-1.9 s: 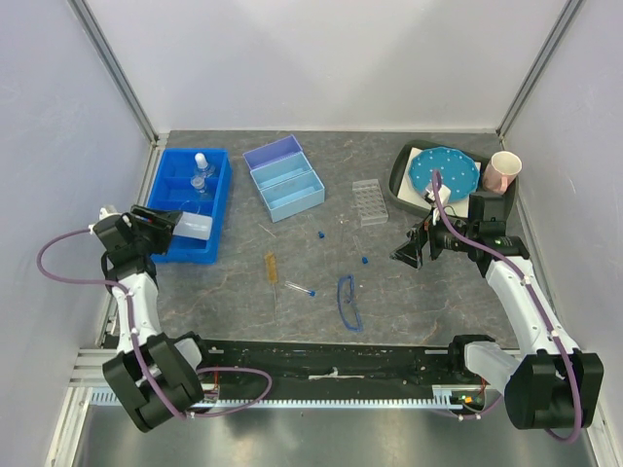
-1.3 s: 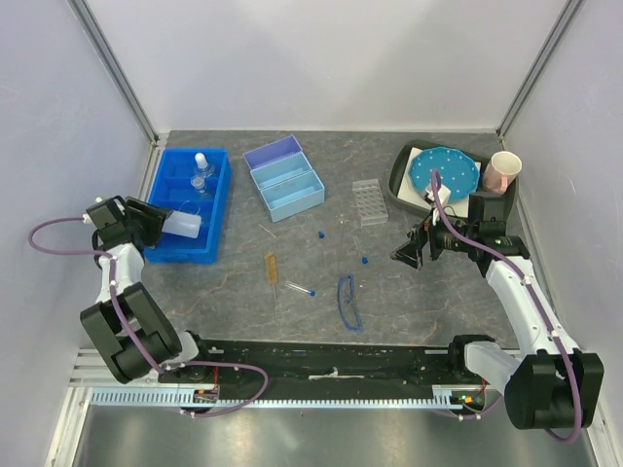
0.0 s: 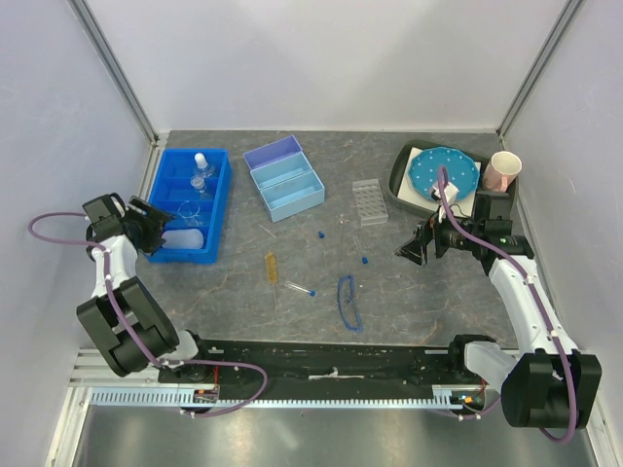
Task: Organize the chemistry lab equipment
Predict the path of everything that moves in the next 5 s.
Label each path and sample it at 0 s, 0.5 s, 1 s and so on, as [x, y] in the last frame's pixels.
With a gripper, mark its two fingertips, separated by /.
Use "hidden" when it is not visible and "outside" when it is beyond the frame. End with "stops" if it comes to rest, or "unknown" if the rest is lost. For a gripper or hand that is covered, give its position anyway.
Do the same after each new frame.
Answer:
tan test tube brush with wire handle: [273, 282] [273, 282] [273, 282] [273, 282] [273, 282] [273, 282] [273, 282] [272, 280] [268, 264] hidden hidden
robot's left gripper: [164, 238]/[174, 217] [167, 225]/[179, 206] [211, 218]/[231, 211] [244, 244]/[265, 241] [257, 266]/[286, 268] [253, 266]/[284, 265] [261, 269]/[281, 269] [268, 269]/[276, 269] [272, 256]/[273, 256] [265, 197]/[265, 197] [258, 158]/[258, 159]

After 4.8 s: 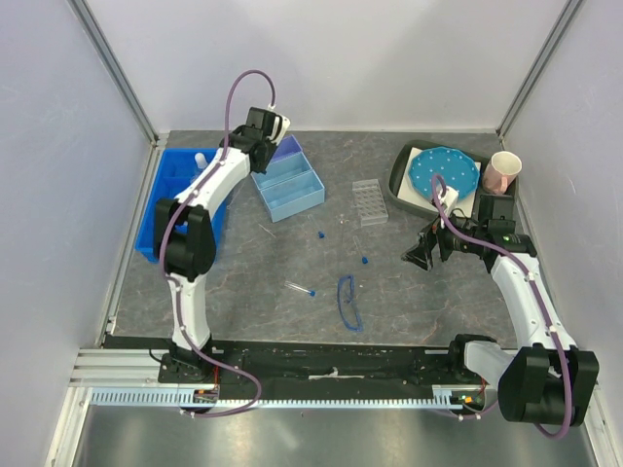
robot's left gripper: [255, 165]/[255, 165] [262, 149]/[263, 150] [268, 150]/[270, 152] [266, 152]/[271, 157] [262, 145]/[276, 158] [256, 132]/[277, 145] [224, 155]/[258, 161] [227, 232]/[256, 239] [222, 238]/[251, 246] [214, 236]/[246, 243] [213, 236]/[245, 242]
robot's right gripper: [402, 255]/[418, 234] [401, 259]/[415, 239] [401, 260]/[415, 240] [401, 260]/[414, 240] [401, 260]/[415, 240] [402, 260]/[416, 239] [404, 256]/[420, 233] [395, 257]/[409, 233] [359, 283]/[364, 255] [369, 288]/[354, 262] [350, 283]/[341, 269]

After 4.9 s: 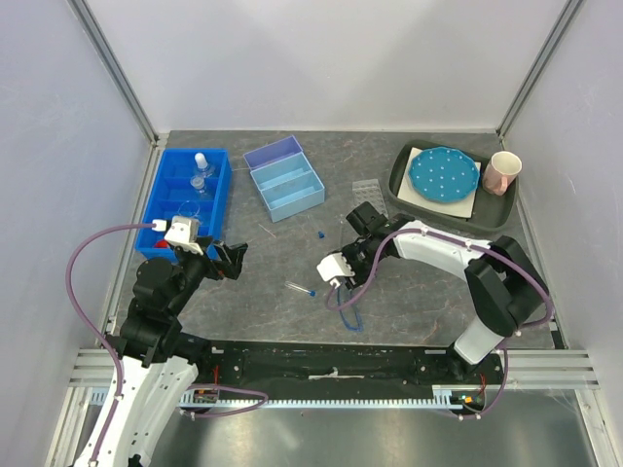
blue safety glasses: [349, 303] [352, 304] [334, 273] [290, 191] [278, 173] [279, 174] [282, 177] stops
robot's left gripper: [214, 236]/[245, 242] [214, 236]/[245, 242] [203, 237]/[236, 240] [189, 239]/[224, 238] [190, 239]/[224, 238] [191, 239]/[225, 238] [198, 239]/[231, 240] [224, 243]/[253, 249] [250, 258]/[274, 260] [275, 276]/[297, 275] [308, 254]/[333, 255]
robot's right gripper: [351, 282]/[341, 266] [348, 278]/[348, 278] [344, 248]/[344, 248] [317, 163]/[317, 163] [311, 153]/[311, 153] [309, 158]/[310, 156] [299, 172]/[306, 162] [316, 184]/[336, 160] [367, 235]/[386, 217] [383, 228]/[401, 210] [382, 229]/[399, 211]

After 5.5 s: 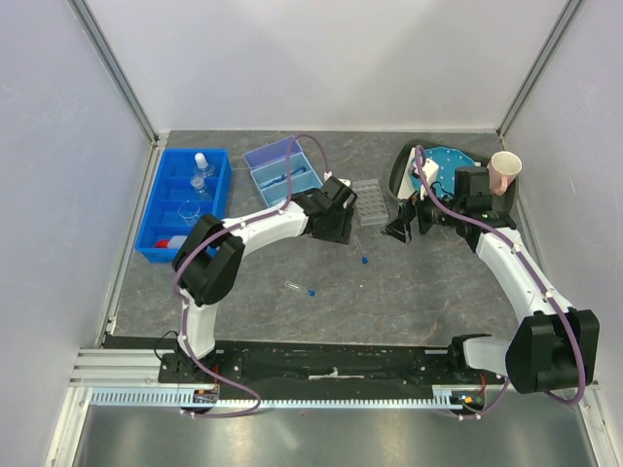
clear plastic pipette: [342, 233] [342, 233] [342, 233] [342, 233] [336, 232] [302, 221] [278, 201] [277, 197] [282, 198] [287, 198] [292, 197]
robot's left gripper: [327, 238]/[346, 241] [334, 237]/[348, 240] [337, 237]/[344, 239] [340, 238]/[342, 239] [339, 240]/[339, 240] [321, 214]/[321, 214] [285, 185]/[286, 186] [288, 188]/[288, 189] [290, 193]/[291, 195] [290, 190]/[294, 195] [285, 170]/[299, 177]

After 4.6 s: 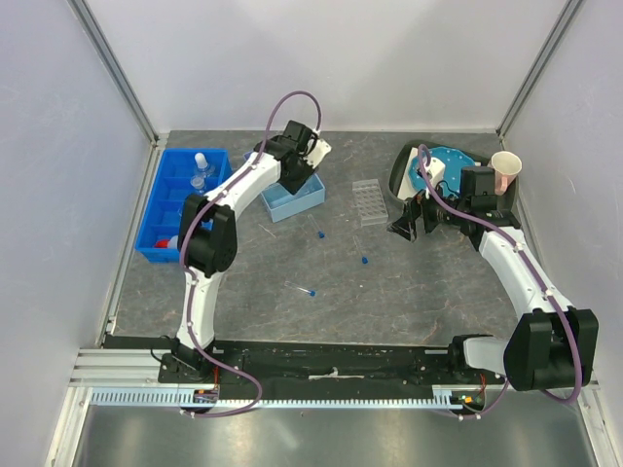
clear test tube with blue cap: [360, 250] [360, 250] [360, 250] [360, 250] [360, 250] [359, 249] [352, 254] [341, 268] [340, 275] [339, 276] [336, 271]
robot's left gripper: [289, 185]/[296, 191] [278, 171]/[298, 179] [255, 224]/[280, 233] [230, 229]/[258, 238] [221, 228]/[250, 235] [222, 228]/[253, 237] [266, 245]/[286, 268] [307, 278]/[317, 271] [333, 272]/[338, 267] [338, 270]/[339, 269] [336, 268]/[337, 268]
robot's right gripper: [389, 226]/[407, 209] [390, 227]/[408, 209] [386, 244]/[399, 223] [355, 260]/[370, 238] [352, 257]/[367, 245] [359, 252]/[362, 250] [351, 253]/[353, 251] [343, 270]/[344, 268] [341, 278]/[341, 275] [341, 278]/[341, 275] [346, 281]/[348, 265]

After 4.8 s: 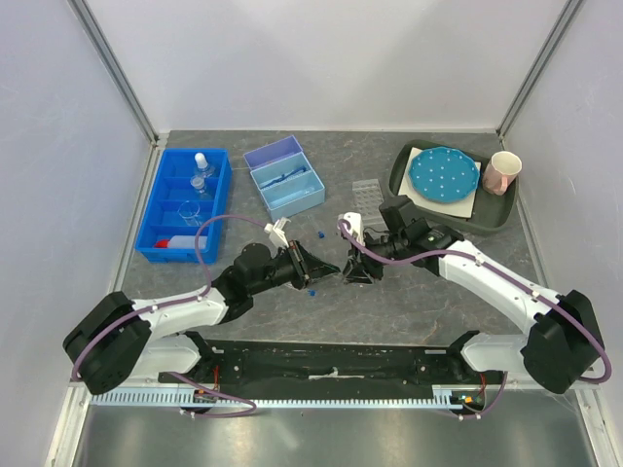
clear test tube with blue cap: [338, 275] [333, 262] [323, 249] [317, 243] [316, 243] [319, 246] [348, 205] [363, 177] [368, 182] stops
robot's left gripper: [338, 270]/[339, 269] [328, 261]/[328, 260] [317, 240]/[316, 240] [310, 240]/[309, 239] [309, 239]/[308, 239] [310, 244]/[307, 240] [281, 254]/[292, 248] [261, 253]/[288, 264] [254, 249]/[281, 262] stops
robot's right gripper: [343, 280]/[343, 273] [354, 276]/[354, 248] [328, 263]/[328, 239] [318, 241]/[319, 230] [317, 246]/[317, 240] [318, 246]/[318, 244] [348, 203]/[350, 201] [367, 173]/[369, 171] [366, 182]/[368, 180] stops

